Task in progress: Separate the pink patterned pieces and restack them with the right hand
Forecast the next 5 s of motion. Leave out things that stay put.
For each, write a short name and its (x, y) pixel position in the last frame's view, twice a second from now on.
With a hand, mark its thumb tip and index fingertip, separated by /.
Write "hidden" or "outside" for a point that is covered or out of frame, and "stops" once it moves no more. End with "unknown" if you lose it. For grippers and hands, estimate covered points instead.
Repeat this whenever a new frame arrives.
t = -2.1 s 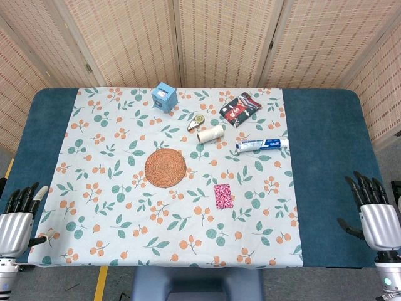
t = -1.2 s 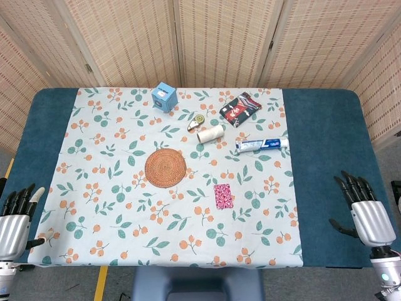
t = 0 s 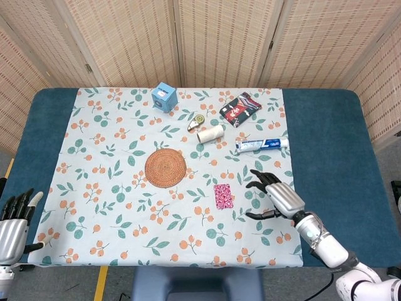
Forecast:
pink patterned card: (223, 196) (223, 196) (223, 196) (223, 196) (229, 196) (246, 194) (254, 193) stops
pink patterned card: (223, 196) (223, 196) (223, 196) (223, 196) (226, 196) (234, 195) (234, 194) (234, 194) (236, 195) (242, 198) (244, 198)
right robot hand: (246, 214)/(246, 186) (231, 216)/(233, 191) (222, 217)/(225, 193) (217, 218)/(220, 195) (222, 218)/(226, 195) (238, 215)/(243, 192) (242, 211)/(247, 188) (230, 205)/(235, 183) (226, 206)/(231, 184) (230, 215)/(235, 192) (239, 220)/(243, 196)

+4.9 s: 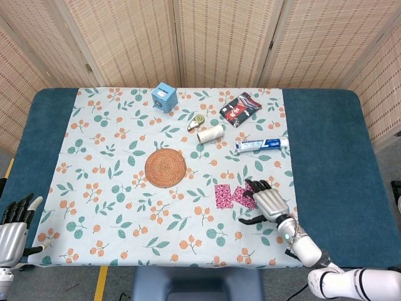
pink patterned card: (244, 198) (244, 199) (242, 212) (242, 214) (241, 215) (236, 218) (236, 218) (237, 218) (246, 219) stops
right robot hand: (239, 219)/(243, 196) (241, 222)/(245, 199) (244, 236)/(246, 211) (251, 239)/(253, 213) (250, 239)/(252, 214) (242, 249)/(242, 223) (231, 237)/(231, 211) (227, 236)/(228, 211) (236, 238)/(237, 213) (238, 230)/(240, 203) (247, 217)/(240, 185)

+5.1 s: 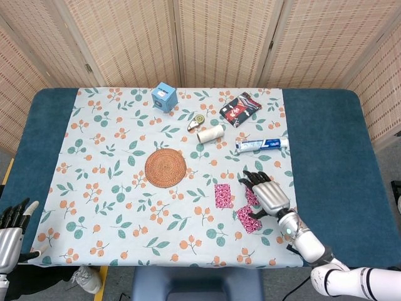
pink patterned card: (223, 196) (223, 196) (223, 196) (223, 196) (223, 196) (223, 196) (224, 197) (236, 191) (251, 195) (254, 193) (256, 194)
right robot hand: (249, 214)/(239, 181) (233, 214)/(227, 181) (223, 212)/(218, 182) (219, 209)/(216, 182) (220, 209)/(217, 182) (221, 209)/(218, 183) (223, 210)/(220, 183) (235, 204)/(231, 177) (250, 208)/(245, 183) (253, 206)/(249, 181) (255, 207)/(251, 181)

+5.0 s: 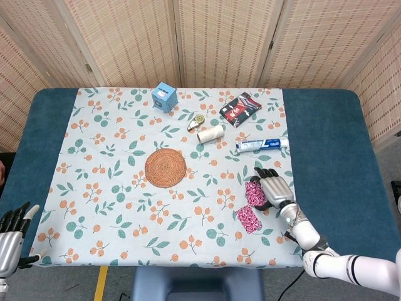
pink patterned card: (249, 219) (249, 219) (249, 219) (249, 219) (249, 219) (249, 220) (250, 219) (253, 206) (256, 194) stops
right robot hand: (255, 207)/(251, 181) (254, 209)/(247, 179) (256, 230)/(242, 199) (253, 233)/(238, 205) (253, 234)/(238, 206) (254, 234)/(240, 208) (253, 231)/(242, 206) (254, 217)/(248, 194) (257, 206)/(255, 182) stops

